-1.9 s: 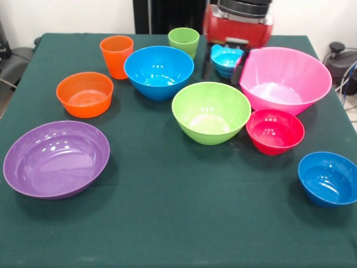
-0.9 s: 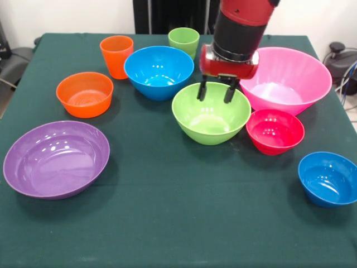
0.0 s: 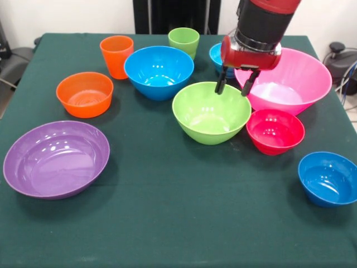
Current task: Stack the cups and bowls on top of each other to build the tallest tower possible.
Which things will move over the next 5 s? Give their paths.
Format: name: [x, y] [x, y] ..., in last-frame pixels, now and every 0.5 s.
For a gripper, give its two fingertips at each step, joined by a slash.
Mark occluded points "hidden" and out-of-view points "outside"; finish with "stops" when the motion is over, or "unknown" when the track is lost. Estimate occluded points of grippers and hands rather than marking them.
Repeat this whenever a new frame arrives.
large pink bowl: [283, 82] [283, 82] [283, 82] [283, 82] [283, 82] [283, 82] [283, 82] [283, 82] [284, 82] [287, 82] [301, 82]
gripper: [243, 95]/[224, 94] [247, 90]/[227, 88] [246, 84]/[225, 81] [243, 76]/[223, 74] [242, 61]/[222, 58] [243, 55]/[224, 53] [240, 57]/[222, 54] [231, 71]/[214, 68] [228, 77]/[211, 74] [235, 79]/[218, 77] [252, 87]/[234, 85]

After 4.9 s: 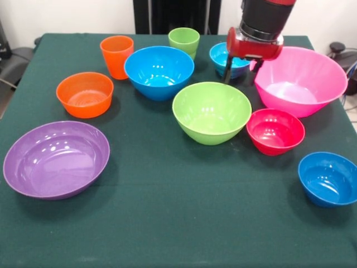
large pink bowl: [299, 82] [310, 80] stops
gripper: [248, 85]/[230, 83] [259, 87]/[241, 87] [260, 83]/[242, 82] [256, 78]/[238, 76] [240, 77]/[222, 74] [214, 72]/[195, 68] [222, 57]/[202, 53] [238, 52]/[217, 48] [246, 53]/[225, 50] [260, 52]/[240, 49] [268, 54]/[248, 52]

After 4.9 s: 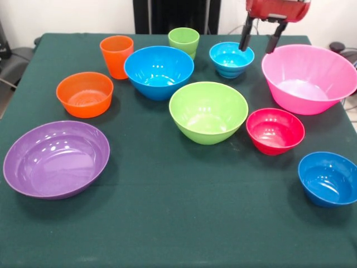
large pink bowl: [310, 80] [310, 80] [310, 80] [310, 80] [310, 80] [310, 80] [309, 78] [306, 76] stops
gripper: [268, 54]/[248, 52] [261, 58]/[243, 56] [263, 60]/[245, 58] [271, 61]/[254, 60] [274, 62]/[257, 61] [266, 71]/[249, 69] [263, 77]/[246, 75] [269, 81]/[253, 79] [271, 82]/[255, 80] [276, 81]/[259, 79] [289, 73]/[270, 71]

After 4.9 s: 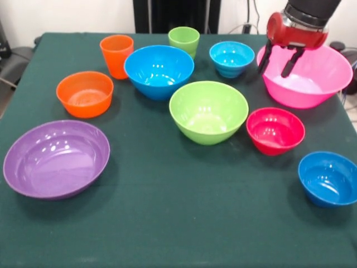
gripper: [284, 77]/[266, 75] [295, 70]/[276, 68] [300, 67]/[280, 65] [300, 68]/[280, 65] [299, 68]/[279, 66] [296, 65]/[277, 62] [294, 55]/[275, 52] [290, 54]/[270, 51] [280, 59]/[260, 56] [274, 67]/[254, 65] [276, 79]/[257, 77]

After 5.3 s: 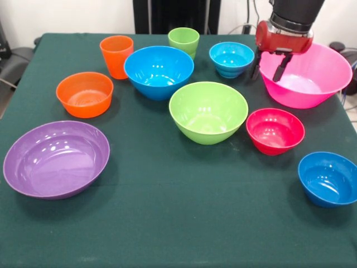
large pink bowl: [305, 74] [302, 71] [288, 68] [282, 68] [283, 75] [284, 79] stops
gripper: [274, 82]/[257, 80] [266, 90]/[250, 88] [257, 99]/[242, 97] [255, 101]/[240, 98] [263, 98]/[247, 95] [272, 94]/[255, 91] [270, 94]/[252, 92] [263, 97]/[245, 94] [264, 98]/[246, 96] [270, 97]/[251, 94] [270, 92]/[250, 90]

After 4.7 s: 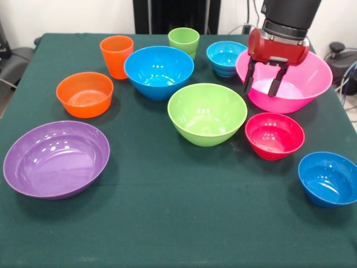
gripper: [270, 96]/[251, 94] [269, 91]/[250, 89] [268, 85]/[249, 83] [263, 78]/[243, 76] [253, 71]/[235, 69] [251, 66]/[232, 64] [249, 67]/[229, 64] [246, 75]/[227, 72] [247, 84]/[230, 82] [266, 88]/[249, 88] [254, 78]/[237, 78]

